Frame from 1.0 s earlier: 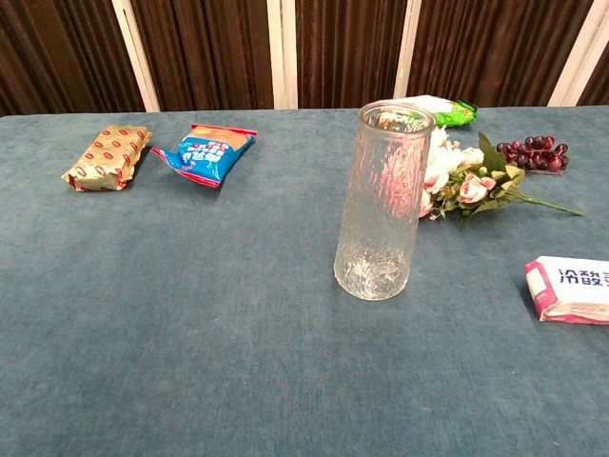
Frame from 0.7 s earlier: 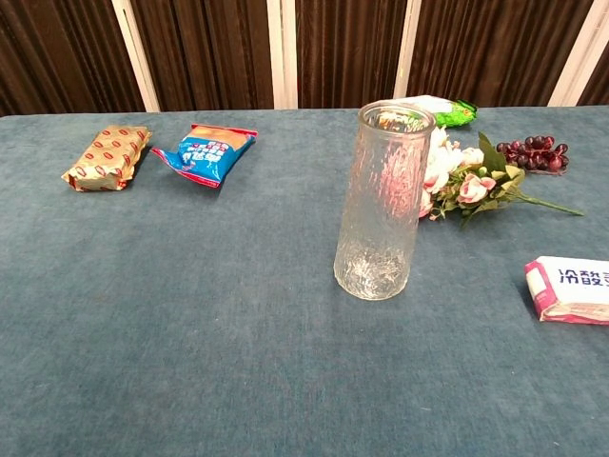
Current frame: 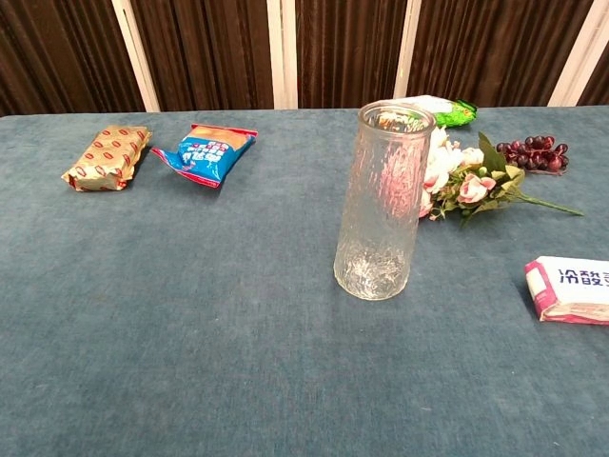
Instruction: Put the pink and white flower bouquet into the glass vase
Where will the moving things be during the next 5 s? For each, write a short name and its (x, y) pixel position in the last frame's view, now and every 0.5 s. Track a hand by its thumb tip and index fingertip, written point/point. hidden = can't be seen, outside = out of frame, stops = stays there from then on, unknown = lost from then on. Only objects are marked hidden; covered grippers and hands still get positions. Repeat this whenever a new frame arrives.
pink and white flower bouquet: (459, 180) (459, 180) (459, 180) (459, 180) (459, 180) (459, 180) (459, 180) (457, 180) (462, 156) (502, 100) hidden
five-fingered robot hand: outside outside outside (519, 197)/(491, 131) (496, 209)/(471, 145) (487, 199)/(469, 135) (464, 211)/(449, 146) (447, 214)/(441, 165) (443, 178)/(443, 134) (471, 120)/(476, 81) outside

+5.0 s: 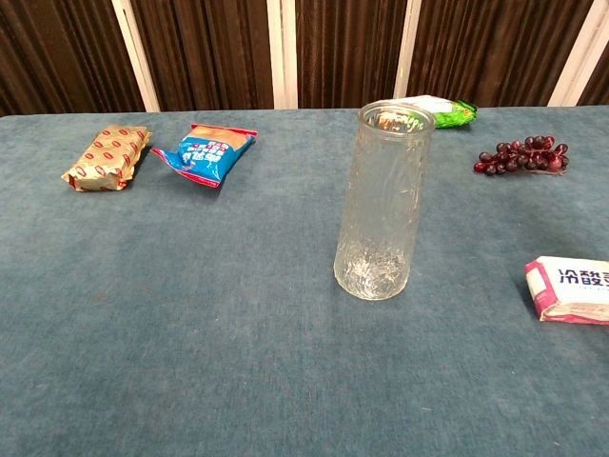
pink and white flower bouquet: hidden (522, 11) (464, 22) (420, 37) (407, 44) (414, 48) (411, 61) (402, 72) stops
five-fingered robot hand: outside outside outside outside outside outside outside (354, 30)/(381, 19) (365, 48)/(381, 17) (436, 14)/(433, 8) outside

